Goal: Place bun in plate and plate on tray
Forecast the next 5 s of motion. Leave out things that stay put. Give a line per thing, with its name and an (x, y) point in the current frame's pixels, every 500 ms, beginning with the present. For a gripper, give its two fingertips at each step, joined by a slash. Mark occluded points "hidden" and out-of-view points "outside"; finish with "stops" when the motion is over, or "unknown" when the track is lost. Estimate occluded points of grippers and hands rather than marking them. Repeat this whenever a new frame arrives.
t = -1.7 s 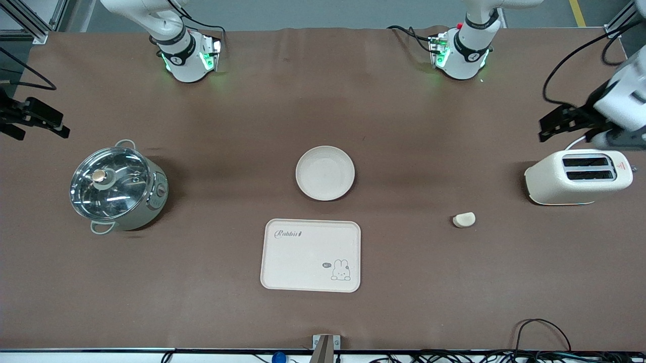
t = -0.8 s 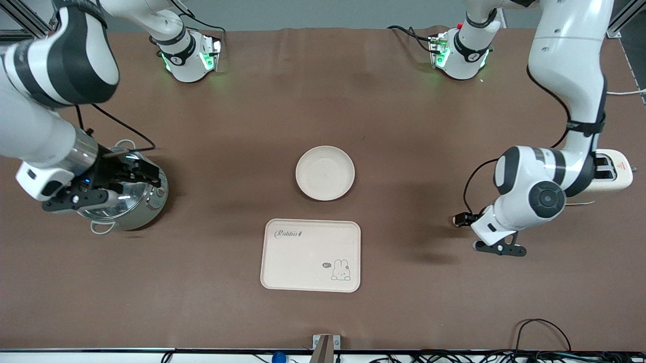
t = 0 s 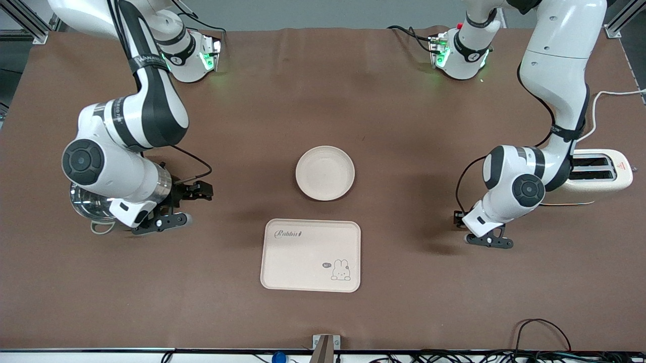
robot's left gripper: (459, 224)/(473, 226) (462, 226)/(464, 226) (424, 218)/(427, 218) (349, 179)/(352, 178) (330, 178)/(340, 174) (343, 192)/(370, 186) (438, 215)/(471, 213) (492, 191)/(530, 191) (540, 139)/(584, 139) (539, 136)/(583, 138) (546, 137)/(590, 139)
robot's right gripper: (180, 204)/(210, 197) (200, 203)/(226, 195) (223, 203)/(247, 195) (241, 198)/(265, 190) (247, 198)/(272, 190) (256, 197)/(281, 189) (279, 189)/(298, 183) (291, 185)/(306, 179) (294, 187)/(306, 181) (299, 187)/(306, 183) (302, 185)/(304, 184)

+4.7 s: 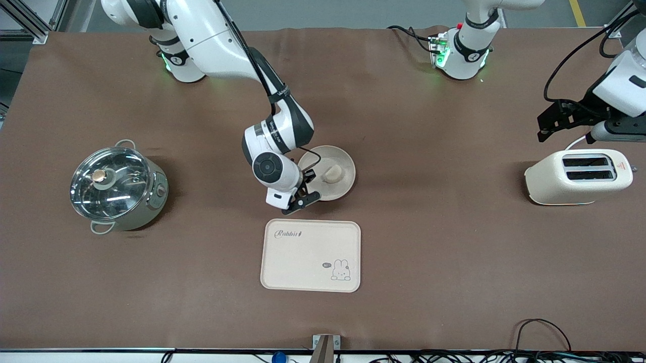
small white bun: (332, 174) (331, 176) (328, 188) (317, 215) (307, 250) (312, 254) (317, 259) stops
round cream plate: (326, 172) (324, 174) (321, 184) (312, 209) (302, 244) (307, 248) (312, 252) stops
robot's right gripper: (301, 185)/(304, 184) (300, 185)/(302, 185) (295, 185)/(297, 185) (279, 210)/(281, 210) (277, 247)/(278, 247) (285, 249)/(286, 249) (286, 247)/(289, 248) (265, 257)/(280, 258) (211, 253)/(239, 251) (148, 231)/(181, 228) (76, 182)/(115, 181)

